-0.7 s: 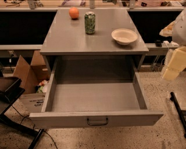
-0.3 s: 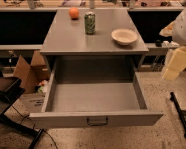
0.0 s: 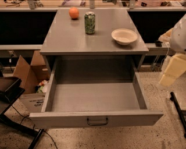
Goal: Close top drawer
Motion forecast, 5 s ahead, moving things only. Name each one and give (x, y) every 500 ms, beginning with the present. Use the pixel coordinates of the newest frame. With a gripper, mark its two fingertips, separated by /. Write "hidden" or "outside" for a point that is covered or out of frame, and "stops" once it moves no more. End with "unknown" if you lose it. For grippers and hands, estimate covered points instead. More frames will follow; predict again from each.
gray drawer with black handle: (96, 93) (96, 93) (96, 93) (96, 93) (96, 93) (96, 93) (96, 91) (96, 88) (95, 84) (95, 82) (95, 77)
robot gripper with yellow fingers: (159, 40)/(160, 86) (155, 70)/(150, 101) (146, 96)/(142, 114) (135, 122)/(134, 128) (128, 132)/(128, 134) (129, 125)/(129, 127) (128, 120)/(127, 122) (124, 115)/(124, 117) (122, 111)/(122, 113) (121, 106)/(121, 108) (119, 98)/(119, 100)

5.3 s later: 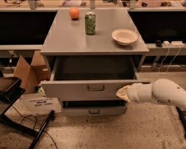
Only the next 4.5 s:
gray drawer with black handle: (95, 74) (95, 74) (94, 72) (95, 69) (94, 67) (94, 67) (94, 67) (94, 66) stops
robot gripper with yellow fingers: (117, 93)/(116, 95) (116, 92)/(116, 93) (116, 88)/(115, 91) (116, 84)/(115, 86) (114, 81)/(113, 83) (115, 79)/(113, 85) (115, 78)/(112, 86) (117, 76)/(111, 90) (119, 73)/(111, 96) (117, 76)/(111, 90)

